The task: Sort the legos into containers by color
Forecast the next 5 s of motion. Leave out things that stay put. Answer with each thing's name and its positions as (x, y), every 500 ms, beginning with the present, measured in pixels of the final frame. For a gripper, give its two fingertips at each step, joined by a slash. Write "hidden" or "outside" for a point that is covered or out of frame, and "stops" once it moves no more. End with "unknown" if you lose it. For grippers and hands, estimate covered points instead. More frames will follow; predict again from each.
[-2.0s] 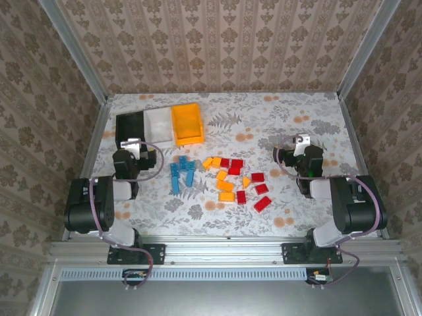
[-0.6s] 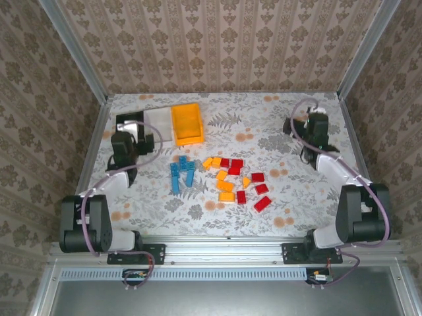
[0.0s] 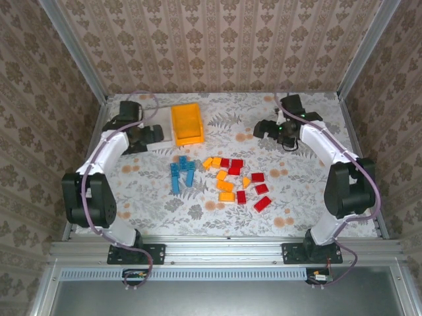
joined black, white and yellow bins: (160, 128) (160, 128) (176, 130) (193, 133) (200, 134) (200, 134) (200, 134) (200, 134) (200, 134) (200, 134) (209, 134)
short red brick: (258, 177) (258, 177) (258, 177) (258, 177) (258, 177) (258, 177) (258, 177) (257, 169) (241, 132) (232, 135) (236, 139)
robot's left gripper: (136, 141)/(158, 136) (172, 127)/(192, 125) (198, 128)/(215, 128) (226, 137)/(243, 137) (231, 139)/(249, 139) (199, 138)/(219, 137) (173, 147)/(193, 143) (165, 149)/(185, 144) (157, 155)/(177, 148) (150, 159)/(170, 151) (149, 159)/(169, 150)
robot's right gripper: (257, 134)/(278, 141) (253, 156)/(275, 161) (258, 159)/(280, 164) (268, 172)/(289, 179) (261, 178)/(279, 182) (250, 177)/(265, 178) (251, 177)/(264, 178) (253, 172)/(263, 172) (233, 128)/(243, 130) (227, 134)/(236, 135) (232, 135)/(242, 137)

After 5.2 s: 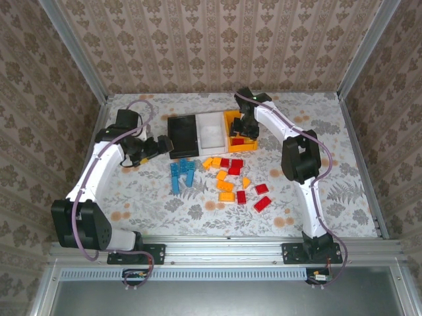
short red brick: (262, 189) (262, 189) (262, 189) (262, 189) (262, 189) (263, 189) (263, 186) (256, 172) (248, 154) (241, 139) (245, 139)
robot's left gripper: (149, 159)/(169, 149) (151, 156)/(171, 147) (168, 155)/(188, 151) (183, 153)/(203, 158) (177, 154)/(198, 158) (175, 154)/(196, 158) (173, 155)/(194, 158) (164, 156)/(184, 153) (160, 158)/(181, 153) (158, 168)/(177, 163) (162, 178)/(179, 173)
robot's right gripper: (234, 137)/(246, 139) (236, 136)/(250, 138) (257, 175)/(273, 177) (257, 187)/(273, 188) (255, 191)/(271, 191) (256, 191)/(269, 190) (257, 188)/(268, 188) (248, 158)/(257, 158) (236, 137)/(245, 138) (235, 135)/(249, 136) (238, 134)/(252, 136)

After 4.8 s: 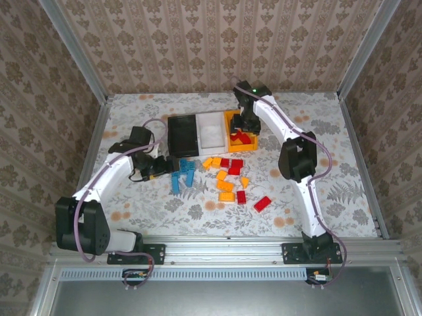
blue brick: (175, 186) (175, 186) (174, 186) (176, 170) (177, 153) (179, 139) (178, 142) hidden hidden hidden hidden
robot's left gripper: (159, 175)/(177, 170) (168, 184)/(182, 181) (170, 188)/(179, 186) (172, 188)/(176, 187) (166, 164)/(170, 162) (177, 140)/(182, 138) (177, 140)/(187, 136) (185, 169)/(196, 170) (185, 180)/(196, 181) (188, 183)/(194, 184) (185, 175)/(189, 176)
robot's right gripper: (235, 134)/(249, 135) (247, 151)/(261, 154) (250, 160)/(264, 163) (250, 160)/(264, 163) (249, 159)/(264, 163) (255, 166)/(269, 170) (258, 173)/(273, 177) (254, 174)/(269, 178) (251, 171)/(266, 175) stops

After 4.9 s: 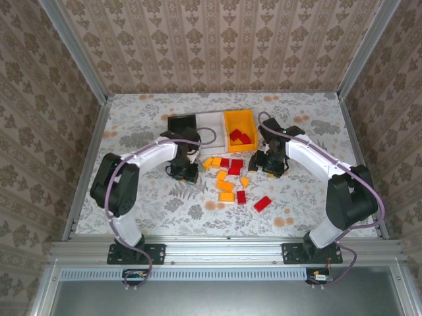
long red brick: (262, 204) (262, 204) (262, 204) (262, 204) (263, 204) (263, 205) (262, 204) (259, 204) (258, 205) (258, 198) (254, 135)
long blue brick: (188, 176) (175, 136) (186, 136) (189, 139) stops
robot's left gripper: (188, 181)/(192, 182) (176, 143)/(180, 143) (184, 140)/(188, 139) (183, 142)/(190, 142) (178, 144)/(187, 143) (174, 143)/(184, 142) (172, 145)/(183, 144) (165, 152)/(177, 151) (163, 155)/(175, 153) (162, 158)/(174, 157) (165, 164)/(179, 162)
robot's right gripper: (253, 171)/(267, 175) (252, 170)/(267, 174) (259, 179)/(273, 183) (264, 191)/(280, 196) (262, 199)/(279, 206) (257, 200)/(273, 207) (258, 196)/(267, 200) (252, 179)/(265, 182) (255, 199)/(265, 200) (256, 194)/(262, 195) (254, 132)/(260, 133)

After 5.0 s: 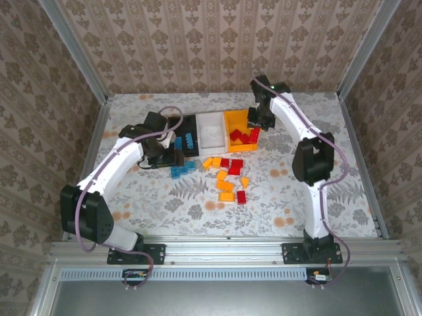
long red brick: (255, 135) (242, 134) (240, 135) stops
long yellow brick: (225, 186) (225, 186) (225, 186) (225, 186) (224, 186) (221, 183) (210, 156) (208, 135) (211, 135) (213, 138) (213, 138)
robot's left gripper: (167, 165)/(181, 164) (179, 174)/(194, 175) (200, 174)/(220, 180) (216, 180)/(236, 189) (216, 183)/(233, 190) (217, 183)/(229, 188) (205, 158)/(217, 161) (202, 129)/(214, 130) (201, 130)/(217, 132) (196, 128)/(213, 130) (178, 134)/(197, 135)
robot's right gripper: (252, 128)/(258, 130) (241, 121)/(251, 124) (247, 130)/(259, 134) (263, 166)/(277, 170) (265, 168)/(278, 172) (264, 167)/(277, 172) (260, 166)/(273, 171) (251, 173)/(265, 176) (248, 181)/(262, 184) (238, 180)/(251, 181) (241, 181)/(248, 182)

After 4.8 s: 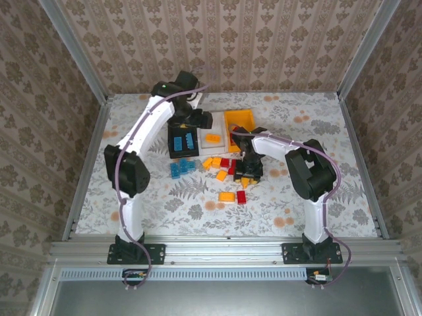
blue brick: (175, 171) (175, 171) (175, 171) (175, 171) (175, 171) (175, 171) (173, 171) (168, 172) (166, 163) (170, 144) (180, 137)
small yellow sloped brick: (245, 182) (233, 161) (222, 140) (218, 139) (215, 143) stops
robot's left gripper: (189, 126)/(207, 127) (167, 145)/(186, 144) (162, 158)/(180, 153) (166, 176)/(185, 173) (159, 174)/(175, 170) (162, 172)/(177, 168) (162, 175)/(177, 171) (162, 175)/(169, 174) (164, 170)/(167, 170) (166, 145)/(169, 143) (175, 135)/(179, 134)
robot's right gripper: (239, 182)/(250, 183) (241, 180)/(248, 181) (221, 136)/(227, 138) (211, 136)/(218, 138) (211, 136)/(222, 139) (225, 146)/(236, 149) (227, 149)/(238, 152) (227, 149)/(238, 152) (226, 147)/(238, 151) (227, 149)/(238, 152) (240, 182)/(254, 183)

